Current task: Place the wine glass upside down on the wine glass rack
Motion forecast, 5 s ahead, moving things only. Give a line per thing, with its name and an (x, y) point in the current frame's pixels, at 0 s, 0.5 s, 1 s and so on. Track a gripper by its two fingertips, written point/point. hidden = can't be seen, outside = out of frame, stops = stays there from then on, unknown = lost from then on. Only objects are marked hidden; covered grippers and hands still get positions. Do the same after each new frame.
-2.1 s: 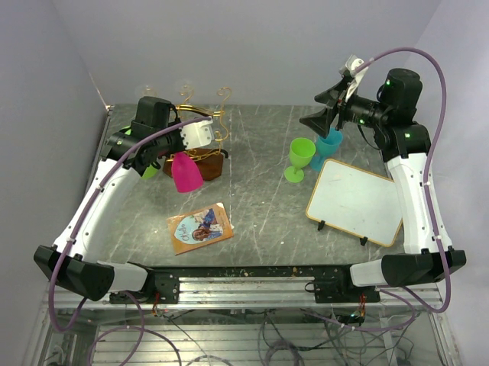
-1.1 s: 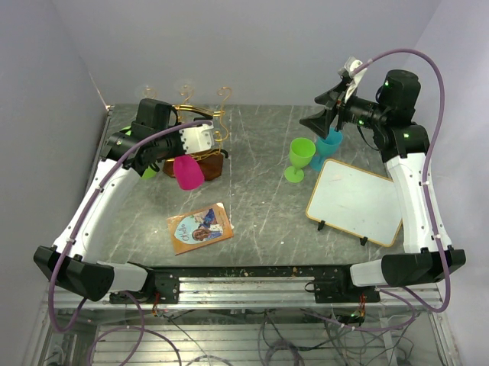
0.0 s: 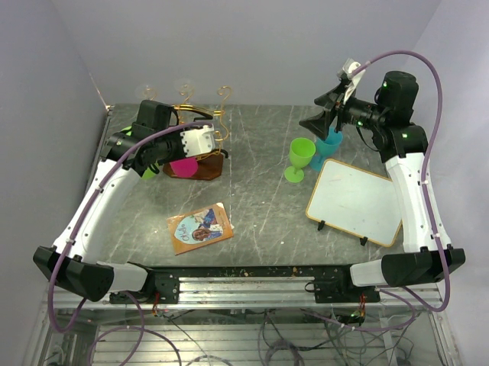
green wine glass: (300, 158) (300, 158) (300, 158) (300, 158) (300, 158) (300, 158) (300, 158) (300, 158) (299, 157) (298, 142) (294, 117)
robot's left gripper: (174, 142)/(176, 152) (172, 139)/(176, 152) (168, 126)/(175, 142) (149, 101)/(166, 121) (124, 84)/(154, 105) (126, 85)/(154, 106) (128, 87)/(155, 108) (129, 88)/(156, 109) (130, 88)/(156, 109) (135, 89)/(163, 110) (163, 87)/(191, 108)
robot's right gripper: (300, 121)/(314, 101) (300, 121)/(314, 101) (302, 120)/(317, 100) (309, 121)/(327, 103) (310, 132)/(323, 120) (306, 141)/(314, 134) (304, 142)/(312, 136) (305, 142)/(310, 139) (305, 145)/(308, 142) (306, 131)/(307, 130) (308, 102)/(309, 101)

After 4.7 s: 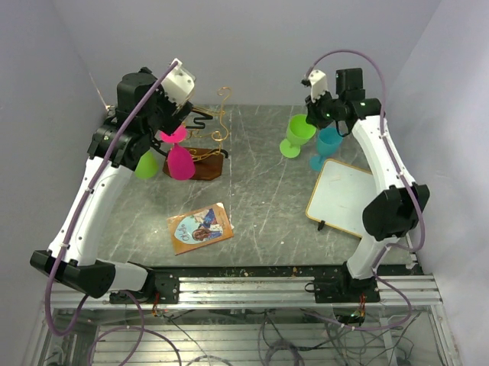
green wine glass: (298, 134) (293, 108) (285, 102) (284, 102) (283, 106) (265, 99) (232, 72) (215, 61) (202, 54) (207, 64) (211, 73)
robot's left gripper: (144, 90)/(172, 111) (176, 83)/(203, 103) (231, 98)/(247, 106) (248, 110)/(254, 111) (253, 113)/(253, 113) (235, 102)/(235, 102) (179, 55)/(179, 55) (154, 35)/(154, 35) (176, 45)/(176, 45) (185, 49)/(185, 49) (196, 58)/(196, 58)
robot's right gripper: (307, 121)/(307, 120) (307, 94)/(308, 93) (302, 86)/(303, 85) (300, 87)/(301, 86) (301, 90)/(303, 87) (303, 104)/(320, 82) (309, 106)/(329, 84) (310, 107)/(330, 86) (311, 109)/(330, 89) stops

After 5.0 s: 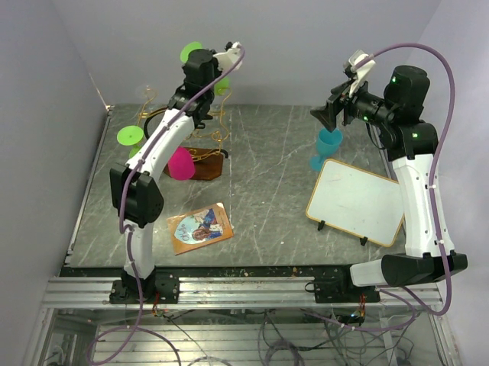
green wine glass: (211, 72) (213, 82) (222, 102) (226, 107) (232, 109) (234, 107) (233, 105) (230, 104) (230, 110) (229, 112) (223, 111)
robot's left gripper: (195, 57)/(195, 57) (202, 67)/(202, 67) (211, 82)/(211, 82) (216, 87)/(216, 87) (223, 88)/(223, 88) (223, 87)/(223, 87) (221, 84)/(221, 84) (215, 85)/(215, 85) (217, 90)/(218, 90) (218, 92)/(220, 94) (215, 93)/(217, 97)
robot's right gripper: (311, 110)/(331, 91) (311, 112)/(330, 92) (311, 113)/(330, 94) (312, 114)/(331, 95) (313, 114)/(333, 94) (314, 113)/(333, 94) (315, 114)/(334, 96) (316, 115)/(335, 96) stops

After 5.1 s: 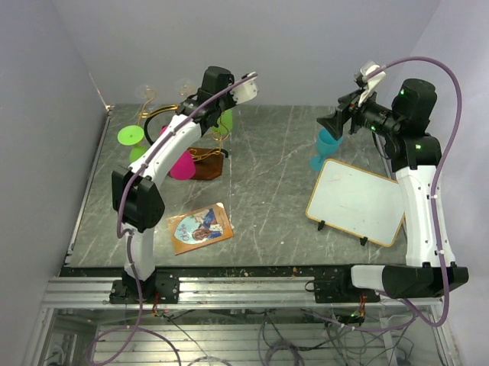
blue wine glass: (326, 146) (326, 146) (326, 146) (326, 146) (326, 146) (325, 146) (320, 137) (310, 117) (292, 112) (282, 114) (282, 119)
robot's left gripper: (214, 93)/(217, 98) (204, 91)/(210, 101) (170, 89)/(195, 113) (178, 112)/(203, 132) (163, 106)/(192, 125) (167, 108)/(194, 127) (163, 108)/(191, 125) (158, 106)/(187, 124) (187, 112)/(210, 128) (215, 112)/(233, 120) (240, 134)/(249, 135)
robot's right gripper: (318, 118)/(338, 100) (323, 123)/(345, 105) (328, 134)/(352, 121) (329, 135)/(346, 129) (332, 134)/(342, 131) (337, 134)/(339, 133) (334, 129)/(335, 129) (326, 104)/(327, 104) (312, 97)/(313, 96) (303, 96)/(303, 95) (304, 100)/(304, 99)

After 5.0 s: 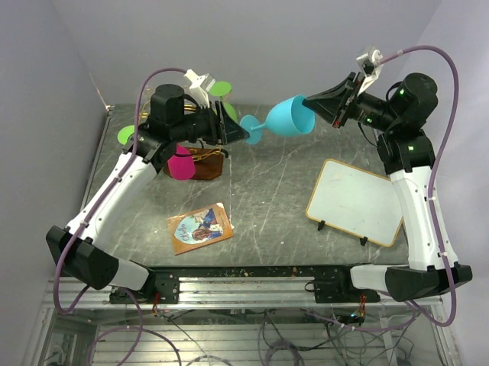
blue wine glass: (282, 119) (280, 124) (263, 133) (245, 141) (227, 149) (211, 155) (209, 154) (213, 150) (219, 149) (224, 150) (228, 152)
robot's left gripper: (240, 134)/(249, 135) (246, 134)/(246, 134) (227, 127)/(227, 127) (197, 113)/(197, 113) (185, 121)/(185, 121) (188, 129)/(188, 129) (196, 127)/(196, 127) (204, 122)/(204, 122) (211, 122)/(211, 122) (217, 123)/(217, 123) (220, 125)/(220, 125)
robot's right gripper: (303, 100)/(304, 99) (300, 106)/(301, 105) (301, 119)/(308, 104) (314, 122)/(325, 104) (304, 151)/(315, 135) (300, 167)/(311, 150) (297, 176)/(311, 154) stops

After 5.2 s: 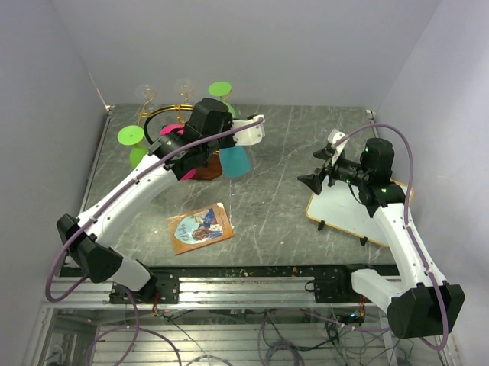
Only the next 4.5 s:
blue wine glass: (229, 153) (227, 156) (224, 159) (223, 162) (223, 163) (224, 161) (222, 157) (220, 154) stops
robot's left gripper: (220, 125)/(220, 125) (217, 128)/(217, 128) (214, 133)/(214, 133) (214, 137)/(214, 137) (213, 139)/(214, 140) (213, 142)/(213, 145) (210, 144)/(211, 150) (209, 144)/(210, 152) (203, 141)/(205, 156) (180, 129)/(193, 158)

